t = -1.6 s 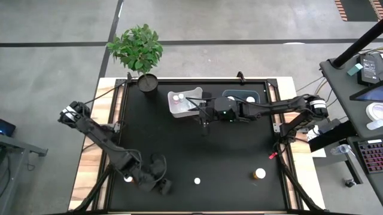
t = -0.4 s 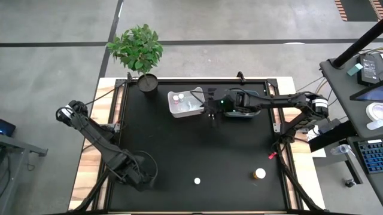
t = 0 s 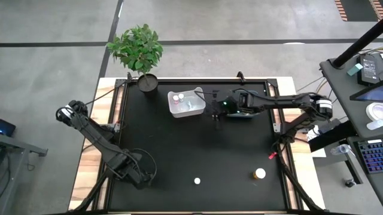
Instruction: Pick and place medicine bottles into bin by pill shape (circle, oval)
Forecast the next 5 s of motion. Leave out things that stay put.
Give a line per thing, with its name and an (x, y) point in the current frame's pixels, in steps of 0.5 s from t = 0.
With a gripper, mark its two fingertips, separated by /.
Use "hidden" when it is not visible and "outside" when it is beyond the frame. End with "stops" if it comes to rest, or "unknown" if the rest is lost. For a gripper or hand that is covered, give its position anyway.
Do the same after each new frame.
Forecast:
amber pill bottle with white cap: hidden hidden (130, 179) (130, 178) (130, 178) hidden hidden hidden hidden hidden (149, 176)
left gripper: (127, 182)/(141, 171) (127, 182)/(140, 171) (126, 182)/(139, 171) (126, 181)/(138, 172) (126, 181)/(137, 172) (126, 182)/(135, 175) (126, 182)/(134, 176) (126, 182)/(134, 176) (126, 182)/(134, 176) (126, 182)/(134, 176) (140, 181)/(147, 174)
right gripper: (211, 119)/(208, 106) (222, 129)/(219, 116) (231, 134)/(228, 122) stops

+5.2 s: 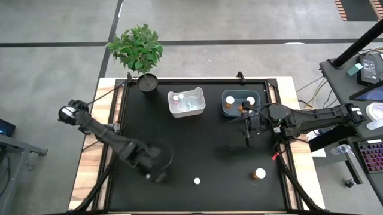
amber pill bottle with white cap: (149, 176) (171, 149) (188, 141) (190, 141) stops
left gripper: (147, 180)/(153, 173) (170, 153)/(174, 145) (187, 146)/(190, 137) (189, 146)/(192, 137) (189, 146)/(192, 136) (188, 148)/(191, 135) (185, 151)/(189, 136) (182, 154)/(186, 136) (177, 151)/(181, 134) (172, 148)/(175, 132) (167, 145)/(169, 129)
right gripper: (230, 133)/(227, 122) (229, 132)/(227, 120) (229, 132)/(227, 120) (229, 132)/(227, 120) (230, 131)/(228, 119) (230, 131)/(228, 119) (229, 131)/(227, 119) (228, 131)/(225, 119) (218, 136)/(215, 123) (206, 141)/(204, 127) (194, 146)/(193, 132)

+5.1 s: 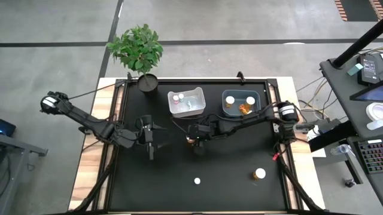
amber pill bottle with white cap: (190, 138) (197, 133) (203, 128) (210, 124) (226, 110) (233, 105) (237, 101) (234, 105) stops
left gripper: (166, 144)/(168, 129) (167, 144)/(168, 129) (168, 143)/(169, 129) (168, 143)/(169, 128) (168, 143)/(169, 128) (169, 143)/(169, 128) (169, 143)/(169, 128) (169, 143)/(169, 128) (169, 142)/(170, 128) (174, 147)/(175, 132) (186, 158)/(187, 144)
right gripper: (191, 147)/(190, 133) (198, 141)/(196, 129) (204, 135)/(202, 125) (210, 129)/(208, 121) (226, 115)/(223, 107) (232, 110)/(230, 102) (235, 107)/(235, 98) (233, 110)/(232, 102) (233, 112)/(231, 102) (231, 114)/(230, 103) (226, 117)/(224, 106)

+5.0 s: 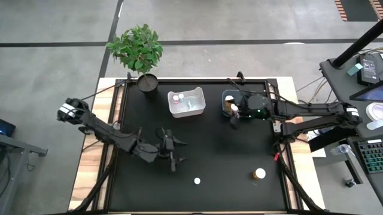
small clear vial with white cap: (197, 180) (197, 180) (197, 180) (197, 180) (197, 180) (197, 180) (197, 180) (197, 180) (197, 180) (197, 180) (199, 172)
left gripper: (186, 158)/(187, 144) (199, 173)/(199, 157) (200, 172)/(200, 157) (199, 172)/(199, 156) (197, 172)/(198, 156) (186, 184)/(193, 167) (183, 187)/(189, 169) (181, 190)/(185, 171) (180, 191)/(184, 171) (180, 191)/(184, 171) (175, 183)/(178, 162)
right gripper: (226, 117)/(224, 106) (220, 126)/(220, 113) (219, 133)/(216, 120) (218, 145)/(214, 130) (217, 157)/(212, 141) (208, 167)/(200, 154) (204, 176)/(199, 163) (200, 184)/(197, 171) (199, 184)/(196, 176) (198, 183)/(196, 177) (200, 175)/(198, 169)

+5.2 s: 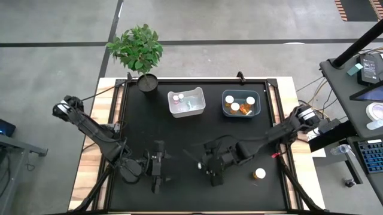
small clear vial with white cap: (200, 166) (194, 125) (192, 108) (189, 95) stops
left gripper: (172, 178)/(174, 158) (167, 169)/(172, 150) (164, 152)/(166, 135) (162, 139)/(161, 124) (163, 139)/(161, 124) (163, 139)/(162, 124) (163, 139)/(162, 124) (163, 139)/(162, 124) (162, 137)/(160, 122) (162, 135)/(159, 119) (162, 133)/(158, 118)
right gripper: (201, 170)/(199, 164) (195, 130)/(194, 124) (191, 113)/(192, 107) (188, 100)/(189, 94) (188, 101)/(189, 95) (188, 101)/(189, 94) (188, 102)/(190, 94) (189, 103)/(190, 93) (196, 107)/(196, 94) (220, 129)/(218, 116) (242, 164)/(244, 151)

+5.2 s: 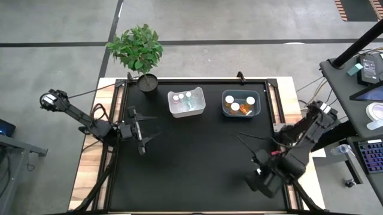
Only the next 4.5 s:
amber pill bottle with white cap: (259, 174) (259, 174) (259, 173) (258, 173) (258, 172) (245, 165) (230, 144) (228, 134) (224, 109) (235, 92)
left gripper: (162, 132)/(158, 118) (162, 131)/(157, 116) (162, 131)/(157, 116) (162, 131)/(157, 116) (162, 131)/(157, 116) (163, 131)/(159, 117) (173, 139)/(169, 124) (184, 144)/(181, 128) (189, 142)/(185, 127) (189, 143)/(185, 128)
right gripper: (251, 179)/(254, 164) (254, 180)/(260, 167) (254, 178)/(260, 169) (254, 177)/(259, 169) (254, 177)/(259, 169) (242, 170)/(246, 162) (227, 148)/(232, 140) (225, 137)/(230, 130) (223, 113)/(223, 105) (233, 97)/(232, 89)

